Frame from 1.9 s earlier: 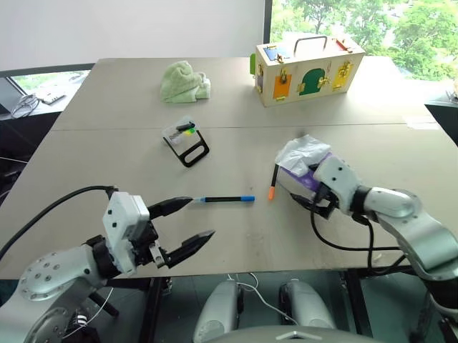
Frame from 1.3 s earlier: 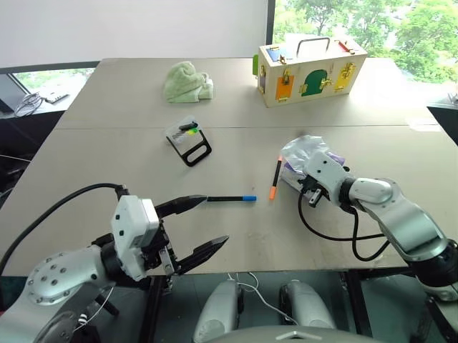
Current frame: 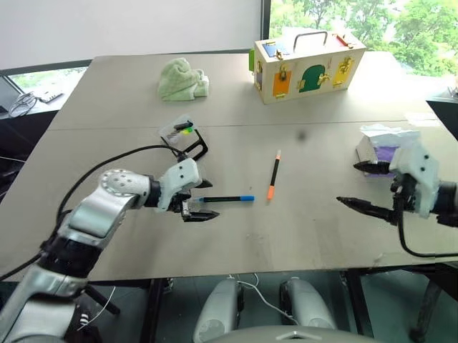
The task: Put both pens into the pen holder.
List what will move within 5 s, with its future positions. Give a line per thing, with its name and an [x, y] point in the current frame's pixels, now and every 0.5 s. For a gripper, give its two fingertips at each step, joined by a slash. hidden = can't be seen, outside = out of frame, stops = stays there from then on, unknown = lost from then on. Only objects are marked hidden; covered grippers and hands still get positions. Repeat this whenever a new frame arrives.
black pen with blue cap: [224, 199] [225, 199] [228, 202] [263, 156] [250, 146] [228, 172] [205, 207] [199, 214] [212, 135] [212, 95] [196, 113]
left gripper: [213, 185]/[220, 214] [217, 199]/[218, 203] [218, 204]/[220, 207] [250, 167]/[252, 171] [240, 159]/[243, 164] [221, 167]/[227, 177] [199, 178]/[209, 195] [214, 197]/[222, 210] [220, 118]/[223, 123] [217, 77]/[219, 82] [205, 99]/[208, 105]
right gripper: [353, 166]/[336, 198] [326, 186]/[309, 221] [299, 172]/[286, 211] [276, 154]/[256, 161] [278, 152]/[258, 158] [285, 168]/[270, 187] [293, 190]/[283, 225] [297, 198]/[287, 236] [301, 170]/[284, 207] [302, 149]/[283, 185] [303, 143]/[285, 179]

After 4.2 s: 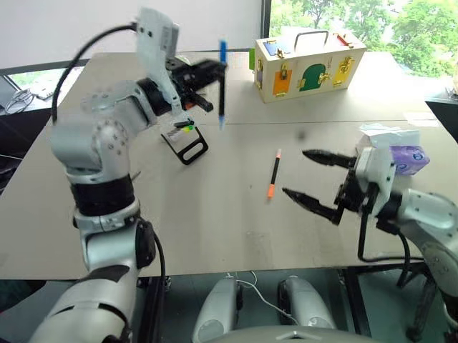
black pen with blue cap: [222, 84] [206, 102] [189, 120] hidden [183, 128] [185, 128] [176, 129] hidden hidden hidden [186, 127]
black pen with orange cap: [275, 175] [277, 174] [279, 174] [280, 174] [280, 174] [279, 174] [276, 136] [226, 118] [193, 113] [200, 139] [221, 169]
left gripper: [224, 64]/[226, 69] [212, 86]/[215, 92] [201, 108]/[203, 115] [234, 125]/[241, 136] [275, 154]/[292, 161] [278, 165]/[292, 169] [280, 126]/[284, 129] [235, 107]/[239, 113] [205, 104]/[209, 110] [188, 108]/[201, 125] [192, 124]/[220, 146]
right gripper: [302, 152]/[282, 189] [303, 147]/[284, 183] [303, 141]/[286, 177] [323, 149]/[305, 184] [358, 164]/[336, 197] [371, 175]/[347, 208] [363, 170]/[341, 205] [332, 160]/[314, 196] [314, 153]/[298, 190] [314, 153]/[298, 189] [313, 157]/[298, 192]

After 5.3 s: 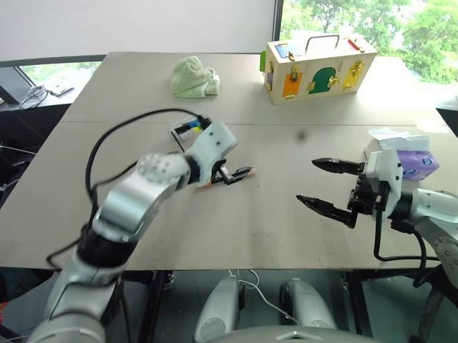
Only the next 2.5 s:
black pen with orange cap: [226, 178] [219, 182] [207, 128] [194, 83] [188, 123] [180, 131]
left gripper: [225, 161]/[253, 169] [228, 171]/[238, 185] [220, 115]/[224, 121] [208, 66]/[213, 73] [198, 107]/[205, 118] [172, 101]/[195, 126]
right gripper: [311, 161]/[296, 196] [319, 166]/[300, 200] [316, 168]/[301, 205] stops

